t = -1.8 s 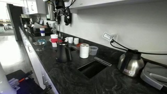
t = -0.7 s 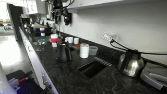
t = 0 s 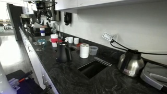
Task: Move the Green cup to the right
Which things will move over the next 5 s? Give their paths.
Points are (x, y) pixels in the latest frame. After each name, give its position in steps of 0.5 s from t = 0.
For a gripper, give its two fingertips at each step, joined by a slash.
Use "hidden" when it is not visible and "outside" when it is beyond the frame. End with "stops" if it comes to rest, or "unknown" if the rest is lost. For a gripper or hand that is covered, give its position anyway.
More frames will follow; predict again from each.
gripper: (50, 22)/(41, 23) (48, 22)/(39, 23) (44, 24)/(35, 24) (45, 25)/(36, 25) (45, 26)/(37, 26) (47, 30)/(41, 31) (47, 30)/(41, 30) (45, 33)/(41, 32) (44, 34)/(42, 33) (44, 35)/(42, 33) (45, 37)/(44, 35)

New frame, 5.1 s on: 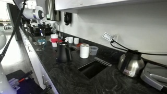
teal green mug: (42, 42) (42, 42) (42, 42) (42, 42) (42, 42) (42, 42) (42, 42) (41, 40) (37, 32) (36, 27) (37, 32)
gripper: (45, 38)/(44, 36) (44, 40)/(44, 38) (44, 41)/(45, 38) (44, 41)/(46, 39) (43, 42)/(46, 39) (43, 42)/(46, 40) (45, 42)/(46, 41) (45, 39)/(45, 39) (41, 31)/(42, 30) (41, 25)/(41, 25) (40, 30)/(42, 29)

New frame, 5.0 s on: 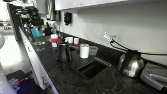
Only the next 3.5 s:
teal green mug: (37, 32) (36, 34) (39, 37) (43, 42) (44, 46) (44, 48) stops
gripper: (40, 30)/(42, 29) (39, 32)/(41, 31) (40, 36)/(42, 36) (44, 41)/(45, 41) (45, 46)/(47, 46) (44, 48)/(46, 48) (43, 48)/(47, 48) (41, 48)/(50, 46)

